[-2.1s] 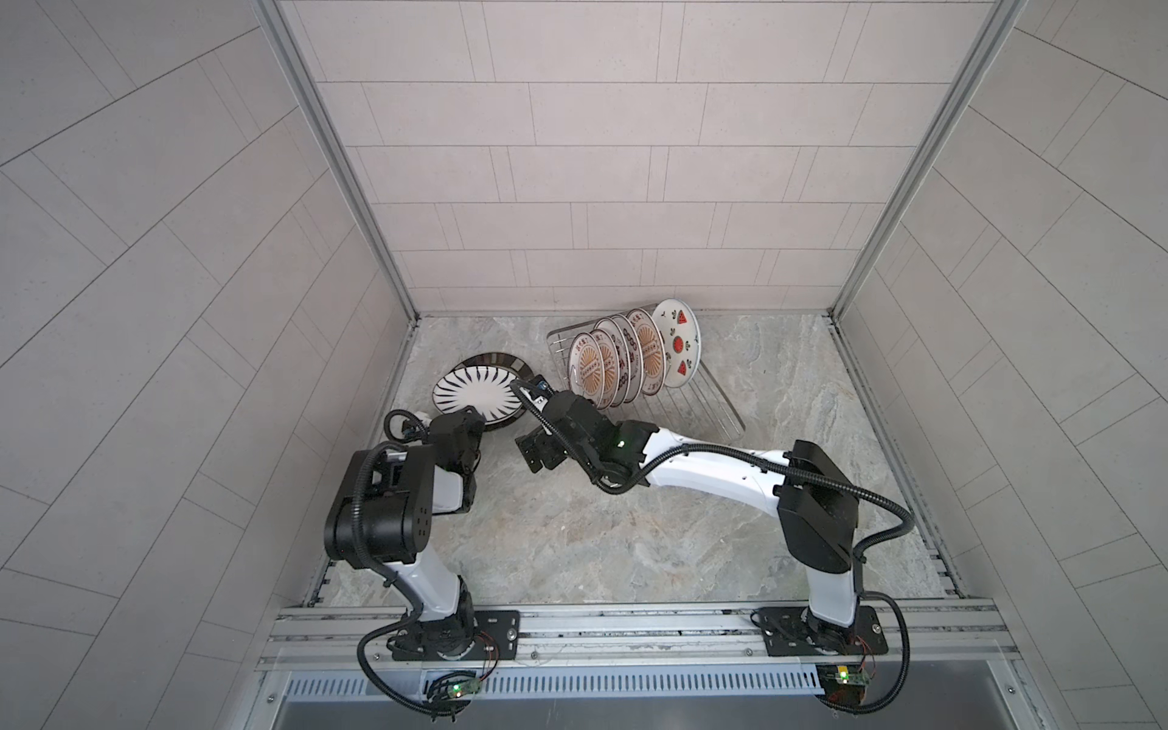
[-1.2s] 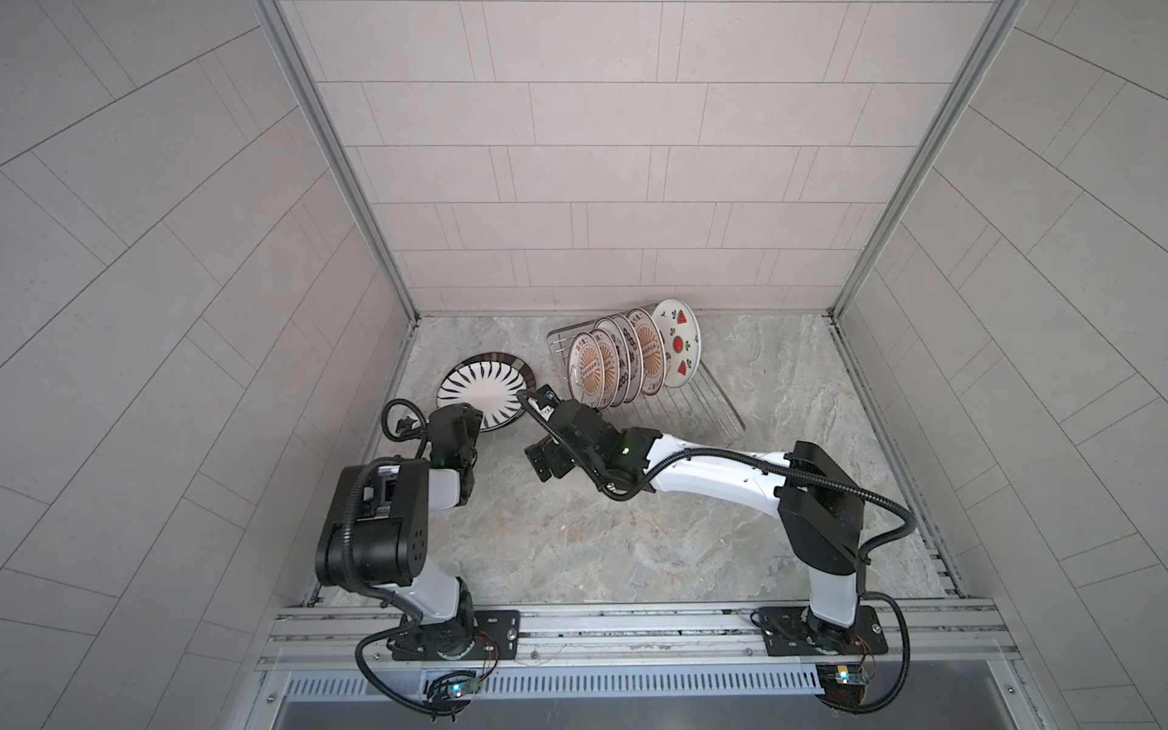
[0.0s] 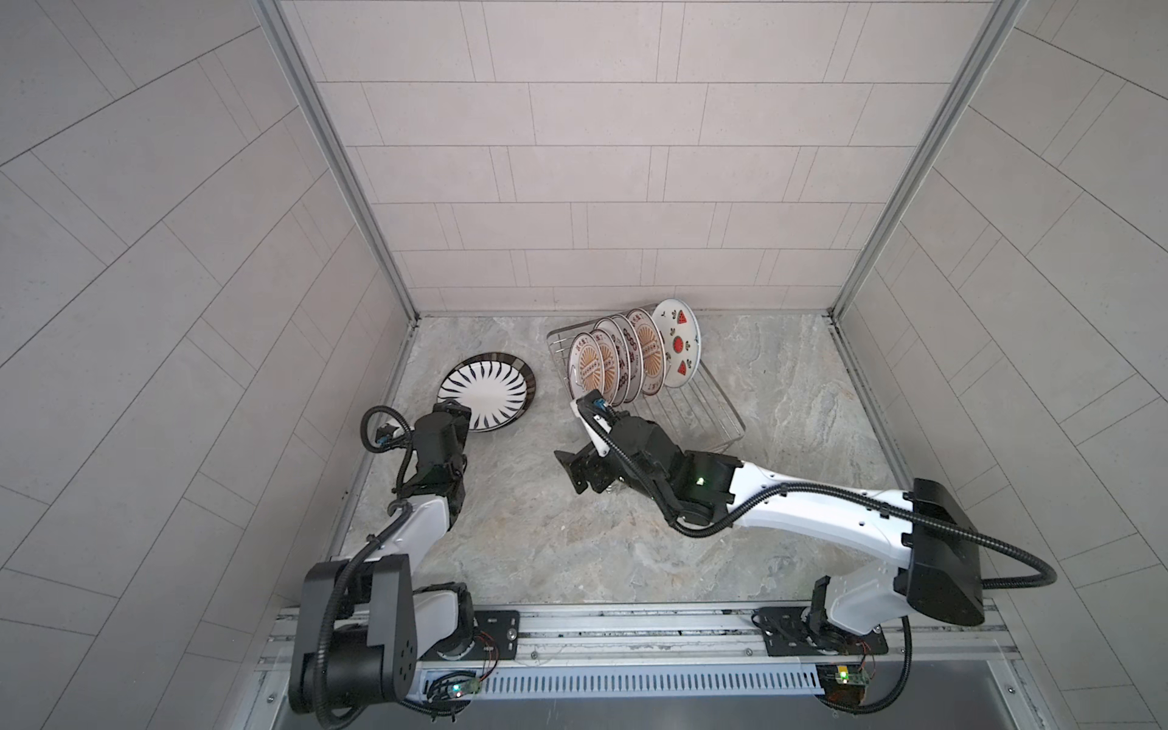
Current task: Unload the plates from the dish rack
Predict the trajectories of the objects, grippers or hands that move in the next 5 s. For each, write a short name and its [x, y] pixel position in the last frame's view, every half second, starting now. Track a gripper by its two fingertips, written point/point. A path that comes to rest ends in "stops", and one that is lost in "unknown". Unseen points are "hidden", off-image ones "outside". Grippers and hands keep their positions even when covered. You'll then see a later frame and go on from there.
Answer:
white watermelon pattern plate: [675, 343] [675, 343] [675, 343] [675, 343] [675, 343] [675, 343] [675, 343] [674, 345] [681, 355] [693, 369] [705, 385]
left gripper: [451, 400]/[454, 423] [471, 391]/[476, 418] [538, 396]/[555, 421] [587, 411]/[627, 420] stops
right gripper: [555, 453]/[579, 493] [624, 425]/[642, 474] [680, 382]/[686, 426] [687, 346]/[689, 382] [681, 331]/[683, 363] [673, 335]/[678, 363] [666, 340]/[675, 360] [665, 343]/[672, 355] [672, 359]/[679, 366] [691, 379]/[698, 385] [717, 390]/[721, 398]

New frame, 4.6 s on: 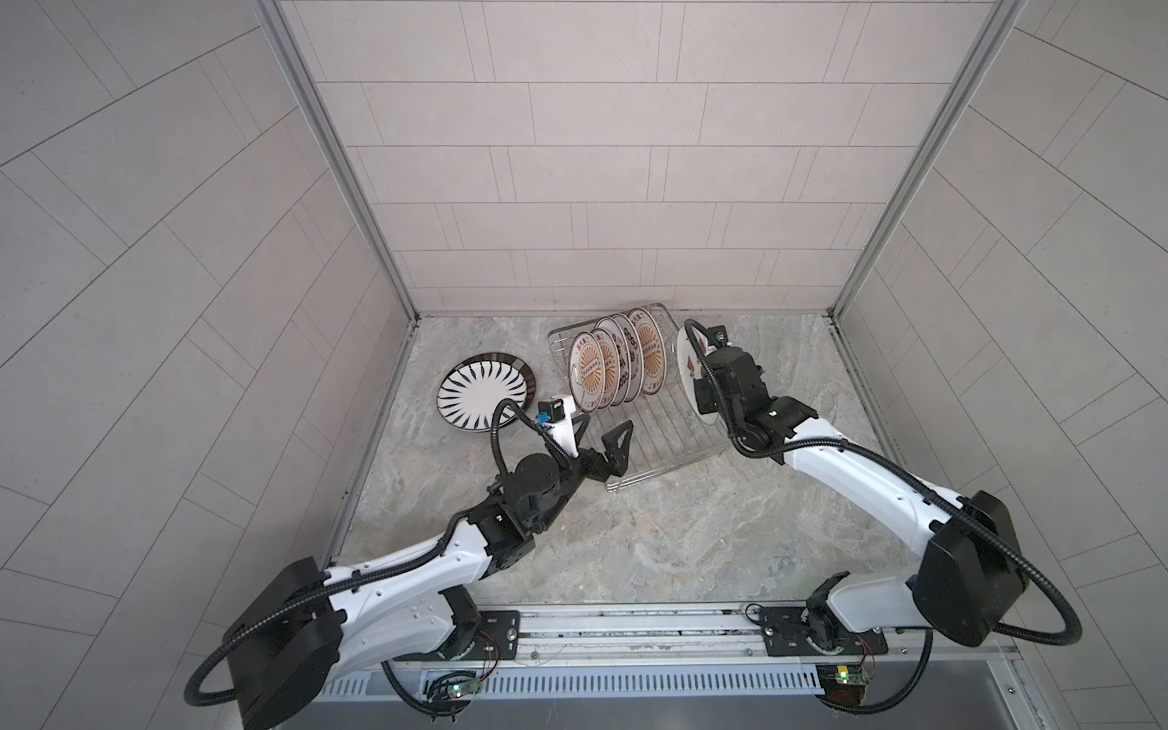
white watermelon pattern plate: [695, 372] [707, 389] [705, 412] [680, 422] [659, 428] [655, 438] [654, 443] [653, 443] [655, 446] [646, 435] [608, 404]
left gripper: [591, 412]/[633, 420] [590, 414]/[632, 422] [599, 421]/[639, 436] [601, 430]/[637, 452] [602, 435]/[631, 453] [614, 449]/[635, 457] [621, 453]/[633, 454] [622, 453]/[630, 451] [624, 455]/[632, 453] [617, 447]/[624, 444] [586, 426]/[592, 419]
right gripper: [695, 383]/[703, 389] [721, 392]/[725, 401] [720, 412]/[725, 420] [699, 422]/[705, 428] [680, 425]/[687, 431] [677, 435]/[684, 440] [676, 441]/[683, 445] [677, 440]/[684, 444] [671, 449]/[689, 447] [666, 450]/[695, 434] [660, 440]/[697, 424]

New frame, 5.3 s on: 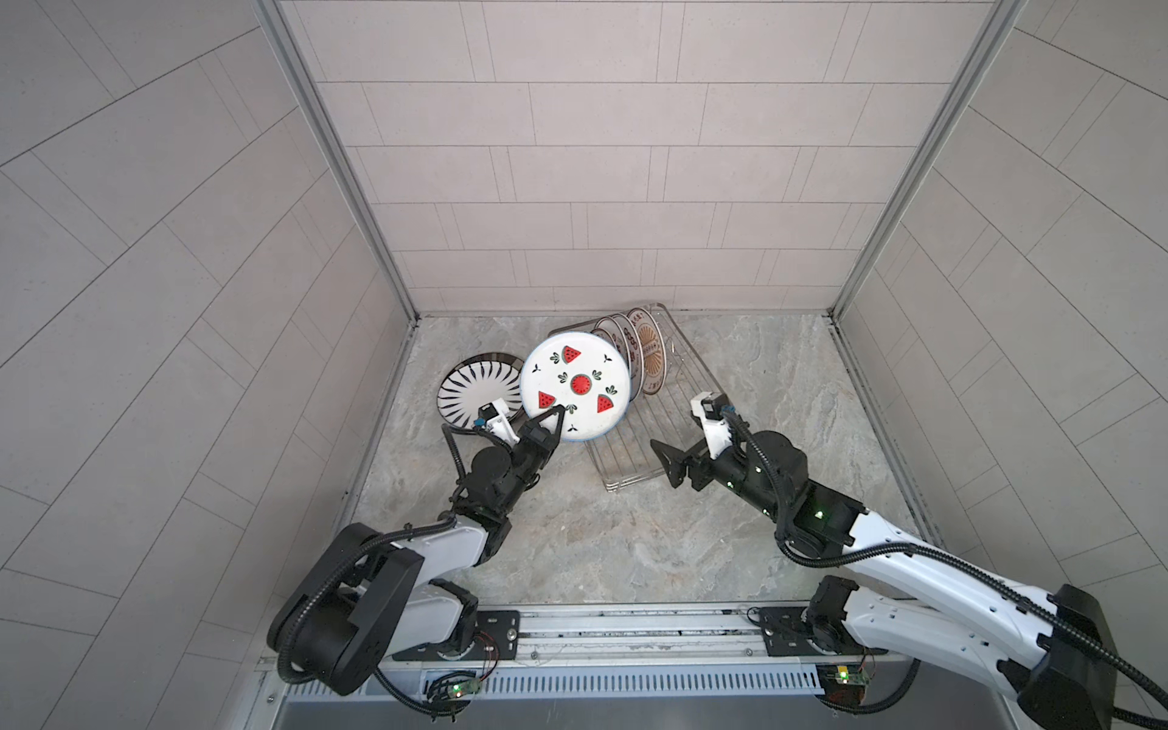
white watermelon pattern plate: [575, 385] [542, 391] [495, 398] [476, 412] [473, 410] [473, 407] [476, 401] [479, 396] stops
left gripper: [560, 412]/[566, 405] [533, 418]/[537, 411] [493, 427]/[493, 420] [474, 438]/[476, 430] [471, 433]/[473, 426] [472, 427]/[474, 419] [475, 415]/[477, 408] [476, 408]/[478, 401] [474, 407]/[476, 397] [472, 410]/[476, 395] [486, 409]/[485, 391]
right gripper: [650, 440]/[692, 442] [602, 445]/[637, 456] [580, 442]/[608, 480] [562, 446]/[589, 482] [561, 451]/[589, 488] [562, 452]/[589, 489] [565, 454]/[591, 489] [566, 454]/[591, 489] [568, 456]/[591, 491] [568, 456]/[593, 491] [595, 434]/[617, 472]

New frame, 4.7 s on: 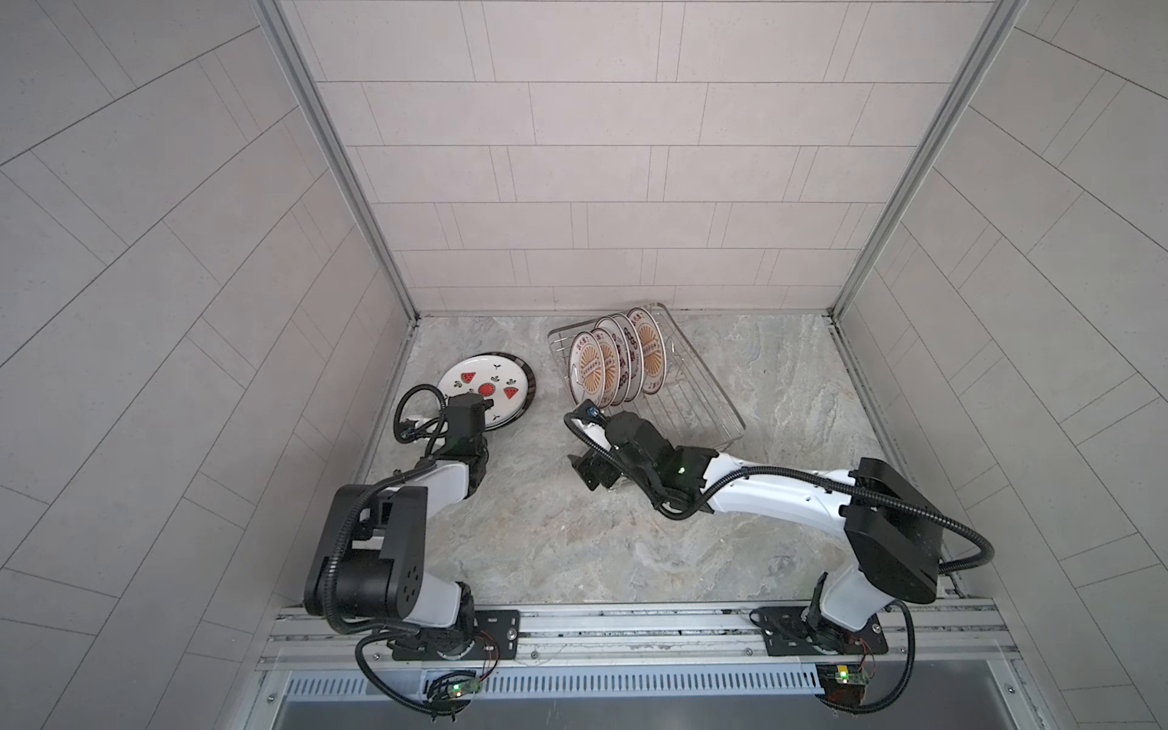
left gripper: [471, 411]/[476, 394] [497, 407]/[491, 389] [522, 404]/[506, 384] [587, 412]/[557, 401] [607, 412]/[573, 403] [614, 410]/[578, 400] [620, 407]/[582, 398] [617, 404]/[578, 396] [615, 401]/[575, 394] [610, 404]/[568, 396] [603, 409]/[562, 403]
right gripper: [568, 456]/[593, 491] [614, 419]/[632, 459] [660, 382]/[671, 426] [662, 355]/[667, 393] [654, 351]/[659, 387] [647, 352]/[653, 387] [639, 352]/[646, 387] [626, 352]/[634, 385] [613, 352]/[623, 382] [604, 351]/[615, 376] [600, 355]/[610, 371]

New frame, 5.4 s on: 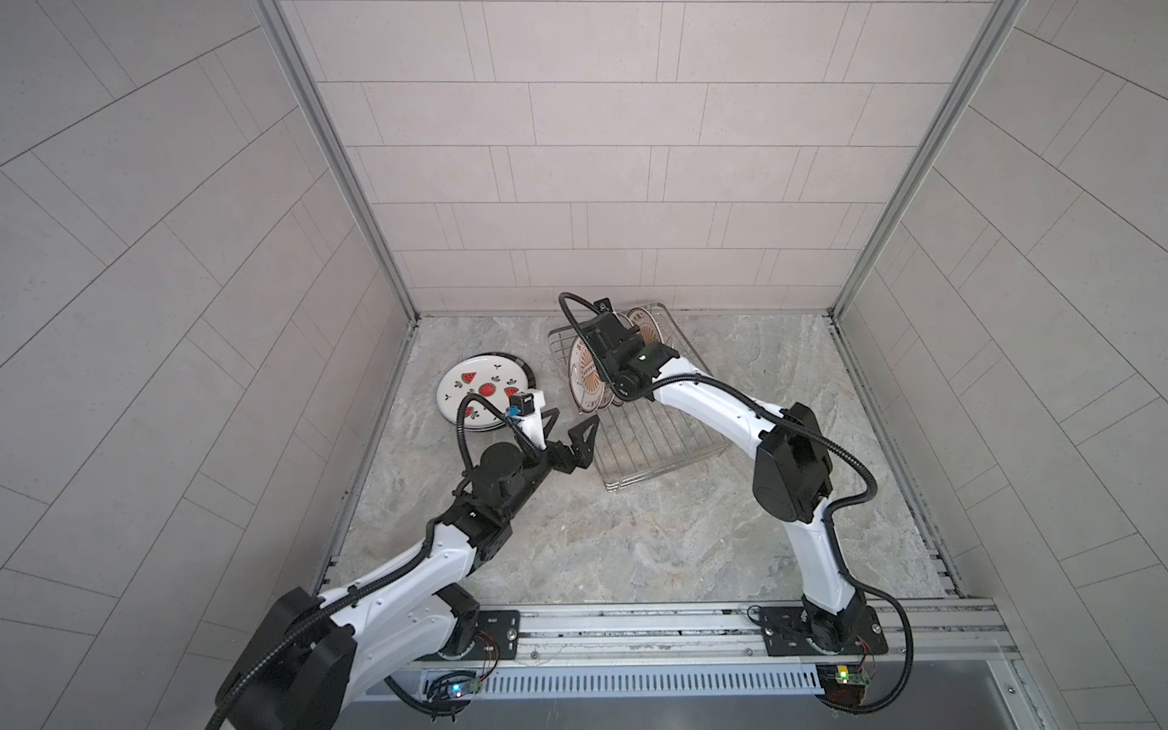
white plate with red characters: [611, 361] [615, 360] [664, 367] [682, 393] [653, 414] [645, 420] [642, 422] [631, 426] [589, 412] [533, 412] [515, 443]
left gripper: [599, 414]/[558, 409] [597, 416]/[557, 409] [595, 420]/[557, 411] [614, 440]/[581, 422] [615, 442]/[595, 430] [612, 439]/[604, 439] [609, 434]/[603, 438] [599, 438]/[594, 442] [562, 433]/[559, 438] [518, 442]/[516, 447] [502, 471]/[502, 476]
right gripper: [599, 358]/[608, 367] [602, 358]/[610, 365] [666, 378]/[673, 383] [706, 378]/[711, 386] [678, 395]/[685, 400] [670, 398]/[678, 403] [666, 401]/[677, 400] [657, 410]/[685, 389] [648, 421]/[680, 399] [613, 454]/[652, 451] [606, 454]/[642, 485]

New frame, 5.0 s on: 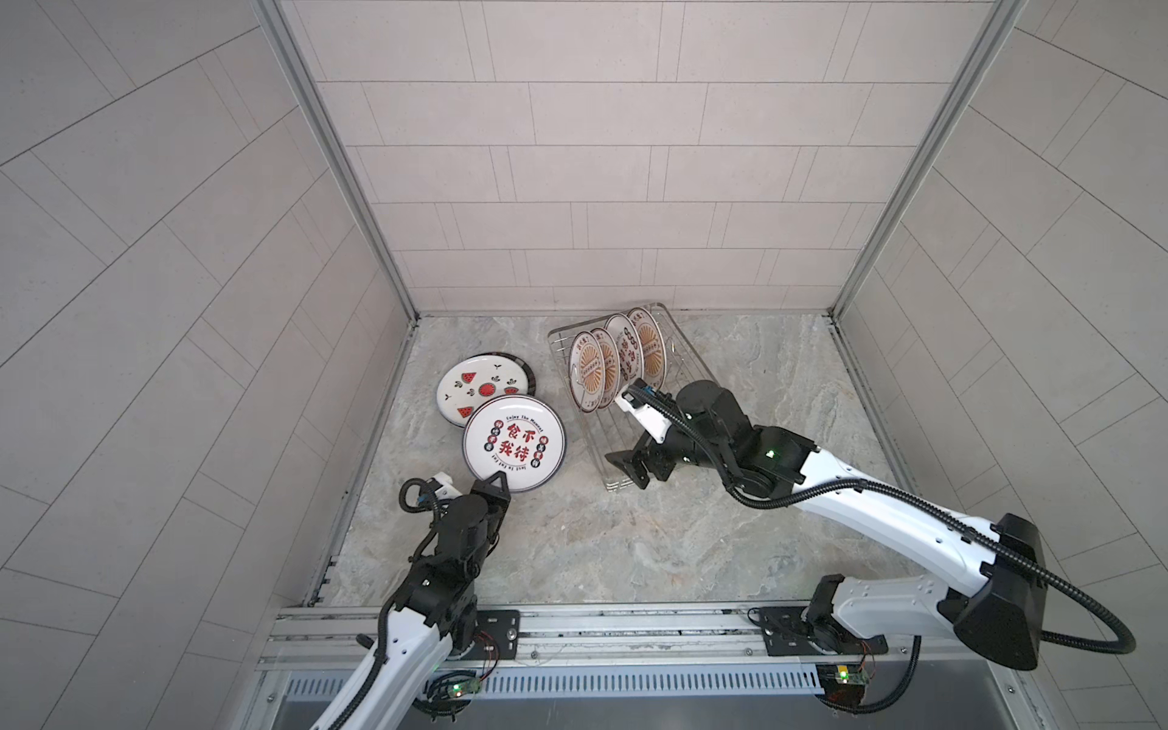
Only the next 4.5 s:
white plate with red characters: [515, 443] [521, 461] stops
left gripper: [502, 471]/[502, 476] [508, 487]/[507, 493] [510, 492]/[508, 497] [509, 488]/[509, 499] [507, 480]/[509, 500] [485, 466]/[496, 497] [479, 453]/[496, 484] [508, 441]/[529, 453] [540, 432]/[573, 426] [546, 429]/[584, 429]
right gripper: [606, 454]/[642, 485] [599, 460]/[635, 491] [598, 461]/[634, 492] [600, 457]/[635, 489] [601, 451]/[635, 485] [618, 426]/[645, 466] [630, 388]/[646, 428] [624, 358]/[633, 394] [614, 342]/[623, 376] [611, 343]/[622, 374]

